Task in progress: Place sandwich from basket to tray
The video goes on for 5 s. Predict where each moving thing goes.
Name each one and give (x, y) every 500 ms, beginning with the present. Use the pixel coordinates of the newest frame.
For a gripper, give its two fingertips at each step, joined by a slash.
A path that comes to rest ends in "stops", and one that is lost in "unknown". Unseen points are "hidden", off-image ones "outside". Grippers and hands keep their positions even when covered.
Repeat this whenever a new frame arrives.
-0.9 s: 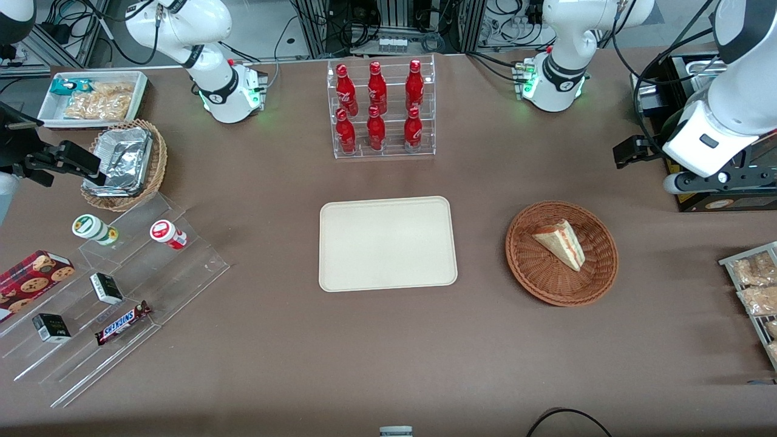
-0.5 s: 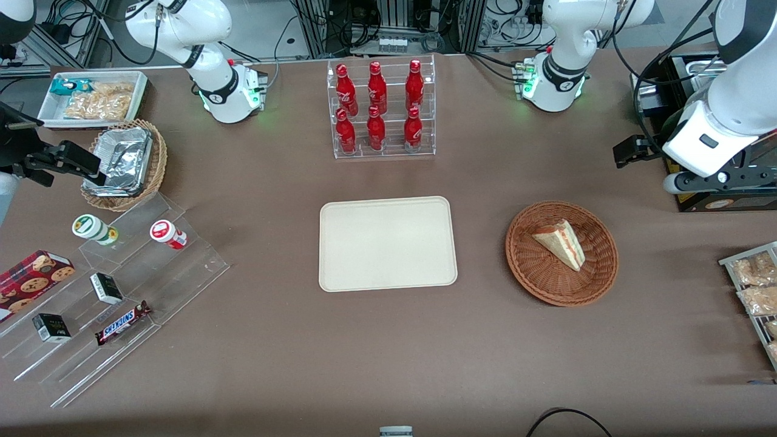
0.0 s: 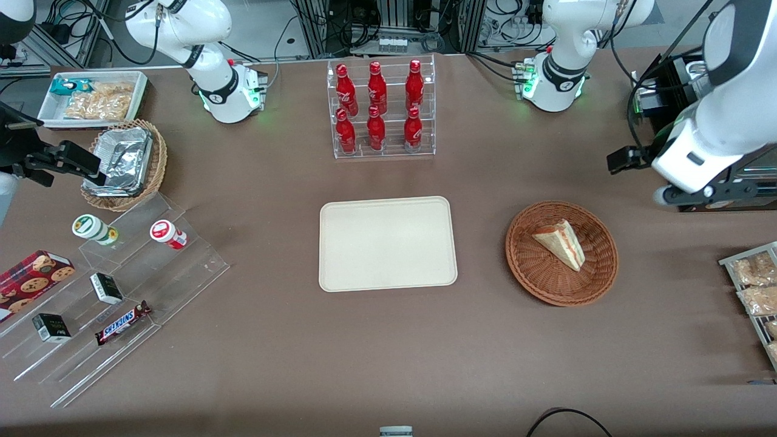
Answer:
triangular sandwich: (561, 244) (561, 244) (561, 244) (561, 244) (561, 244) (561, 244) (561, 244) (561, 244) (555, 245) (542, 248) (529, 251)
gripper: (614, 169)/(663, 165) (596, 191)/(640, 187) (583, 211)/(623, 208) (568, 236)/(604, 226) (557, 248)/(583, 228) (556, 249)/(576, 224) (556, 251)/(571, 224) (553, 247)/(567, 222) (557, 239)/(562, 230) (539, 237)/(543, 233) (529, 232)/(534, 230)

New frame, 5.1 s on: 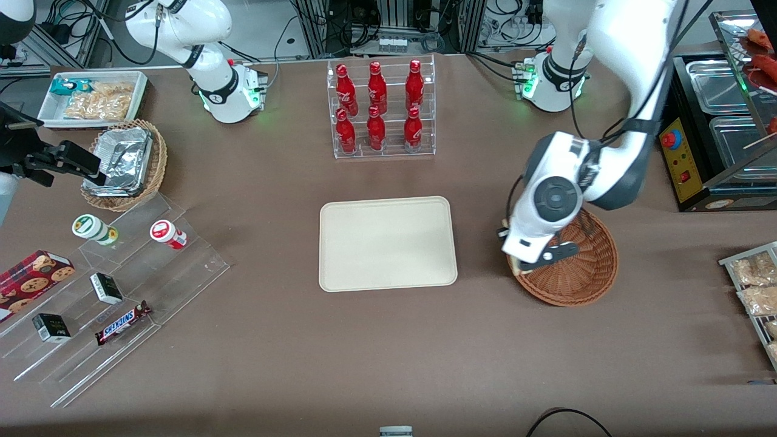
triangular sandwich: (521, 252) (475, 257) (431, 255) (415, 254) (399, 253) (384, 253) stops
gripper: (517, 233)/(522, 231) (474, 237)/(480, 236) (431, 235)/(437, 234) (397, 236)/(402, 235) (384, 236)/(388, 235) (368, 237)/(391, 232) (378, 241)/(413, 232) (452, 251)/(488, 238) (543, 237)/(582, 230) (606, 203)/(649, 201) (635, 187)/(682, 186)

